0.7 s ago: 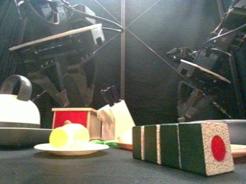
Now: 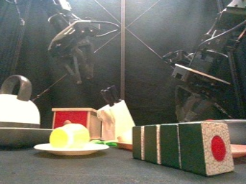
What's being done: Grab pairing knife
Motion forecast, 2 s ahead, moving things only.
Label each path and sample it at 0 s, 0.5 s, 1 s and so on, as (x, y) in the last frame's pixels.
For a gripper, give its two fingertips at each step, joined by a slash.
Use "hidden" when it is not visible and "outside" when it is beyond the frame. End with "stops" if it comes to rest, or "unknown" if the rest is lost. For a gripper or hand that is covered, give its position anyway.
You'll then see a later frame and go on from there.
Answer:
left gripper: (79, 83)/(90, 78) (86, 95)/(94, 91) (94, 91)/(101, 87) (97, 97)/(106, 91) (101, 98)/(111, 92)
right gripper: (179, 121)/(186, 122) (170, 123)/(177, 122) (163, 105)/(171, 106) (162, 107)/(169, 107) (163, 108)/(170, 108)

